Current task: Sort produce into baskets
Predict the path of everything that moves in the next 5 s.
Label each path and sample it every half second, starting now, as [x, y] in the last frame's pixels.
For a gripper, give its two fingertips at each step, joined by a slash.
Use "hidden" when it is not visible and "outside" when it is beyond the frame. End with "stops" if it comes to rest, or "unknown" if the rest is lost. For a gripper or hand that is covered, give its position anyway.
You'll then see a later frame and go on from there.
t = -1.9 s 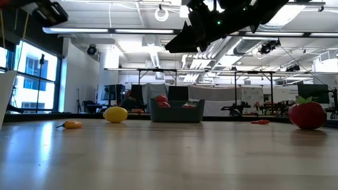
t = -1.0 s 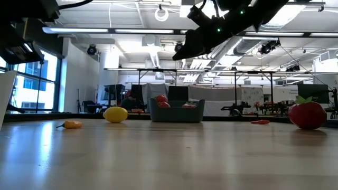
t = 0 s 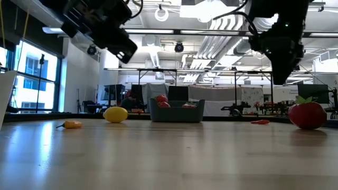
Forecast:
robot's left gripper: [132, 45]/[132, 45] [157, 56]/[157, 56] [159, 46]/[159, 46] [150, 56]/[150, 56] [150, 56]/[150, 56] [150, 56]/[150, 56] [150, 56]/[150, 56] [150, 56]/[150, 56] [150, 56]/[150, 56] [150, 57]/[150, 57] [140, 61]/[140, 61]
robot's right gripper: [276, 84]/[280, 84] [296, 87]/[300, 86] [299, 96]/[301, 95] [301, 96]/[302, 96] [302, 96]/[302, 96] [300, 97]/[301, 96] [299, 97]/[300, 96] [301, 97]/[302, 96] [308, 105]/[309, 104] [279, 92]/[279, 92] [283, 79]/[284, 79]

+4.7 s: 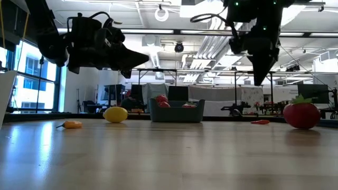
large red tomato with green leaves: [302, 115] [301, 115] [301, 115] [279, 106] [223, 88] [193, 93] [190, 98] [186, 102] [181, 108] [178, 108] [178, 108]
robot's left gripper: [149, 59]/[149, 59] [138, 63]/[138, 63] [138, 62]/[138, 62] [139, 65]/[139, 65] [126, 61]/[126, 61] [126, 61]/[126, 61] [126, 62]/[126, 62] [126, 62]/[126, 62] [127, 63]/[127, 63] stops
robot's right gripper: [257, 86]/[257, 86] [295, 87]/[298, 86] [297, 105]/[297, 104] [305, 117]/[302, 115] [221, 89]/[226, 90] [186, 92]/[191, 90] [189, 101]/[193, 99] [184, 101]/[191, 97] [165, 93]/[166, 92] [168, 98]/[168, 98] [161, 95]/[161, 95]

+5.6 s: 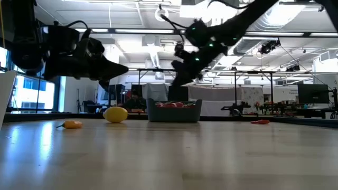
red chili pepper: [260, 122] [260, 122] [260, 122] [258, 120] [232, 106] [179, 76] [86, 71] [11, 54] hidden hidden hidden
robot's left gripper: [128, 70]/[128, 70] [135, 75]/[135, 75] [135, 76]/[135, 76] [135, 76]/[135, 76] [134, 77]/[134, 77] [134, 77]/[134, 77] [134, 77]/[134, 77] [134, 78]/[134, 78] [134, 78]/[134, 78] [134, 78]/[134, 78] [133, 81]/[133, 81]
robot's right gripper: [172, 89]/[172, 89] [236, 98]/[236, 98] [258, 117]/[264, 115] [264, 124]/[268, 124] [240, 113]/[240, 113] [185, 82]/[185, 82] [98, 77]/[98, 77] [13, 62]/[13, 62] [3, 52]/[15, 61] [63, 49]/[69, 52] [98, 92]/[98, 92]

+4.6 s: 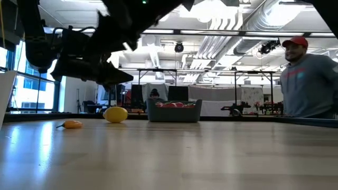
yellow lemon: [115, 115] [115, 115] [114, 114] [113, 114] [116, 109] [124, 97] [131, 82] [133, 66] [133, 46] [132, 22] [134, 5]
robot's left gripper: [134, 79]/[134, 79] [133, 84]/[133, 84] [130, 105]/[130, 105] [123, 102]/[121, 104] [120, 120]/[118, 123] [127, 108]/[127, 109] [145, 83]/[146, 79] [144, 69]/[144, 62] [147, 51]/[145, 43] [146, 17]/[142, 8] outside
robot's right gripper: [82, 53]/[83, 54] [105, 100]/[105, 100] [155, 91]/[155, 91] [168, 99]/[168, 99] [168, 99]/[168, 99] [168, 100]/[168, 100] [168, 99]/[168, 99] [162, 89]/[162, 89] [145, 59]/[150, 66] [132, 24]/[142, 37] [128, 6]/[137, 20]

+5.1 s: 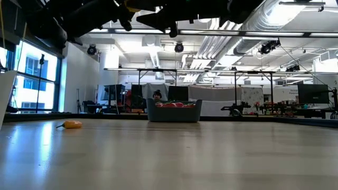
yellow lemon: [134, 2] [135, 4] [136, 6] [135, 6] [134, 5] [136, 3] [143, 12] [177, 27] [224, 39] hidden hidden
robot's left gripper: outside [149, 0]/outside [150, 6]/outside [149, 5]/outside outside outside [152, 9]/outside [149, 15]/[147, 6] [150, 23]/[148, 13] [150, 26]/[148, 17] [150, 32]/[149, 24]
robot's right gripper: [128, 5]/[137, 19] [131, 13]/[134, 17] [132, 20]/[135, 23] [130, 17]/[136, 26] [130, 3]/[139, 16] [131, 1]/[138, 11] [135, 15]/[140, 20] [170, 40]/[173, 44] [252, 38]/[252, 45] outside outside

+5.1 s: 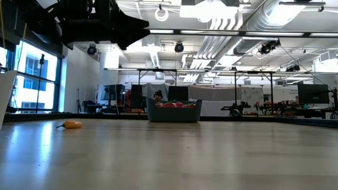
robot's left gripper: [150, 32]/[149, 24] [150, 32]/[149, 25] [149, 42]/[149, 35] [149, 43]/[149, 37] [145, 56]/[144, 51] [129, 55]/[128, 52] [107, 69]/[107, 68] [83, 91]/[86, 88] [69, 119]/[75, 118] [72, 119]/[76, 118] [68, 126]/[75, 124]
robot's right gripper: outside outside outside outside outside [279, 76]/[279, 76] [203, 82]/[203, 82] [198, 80]/[198, 80] stops

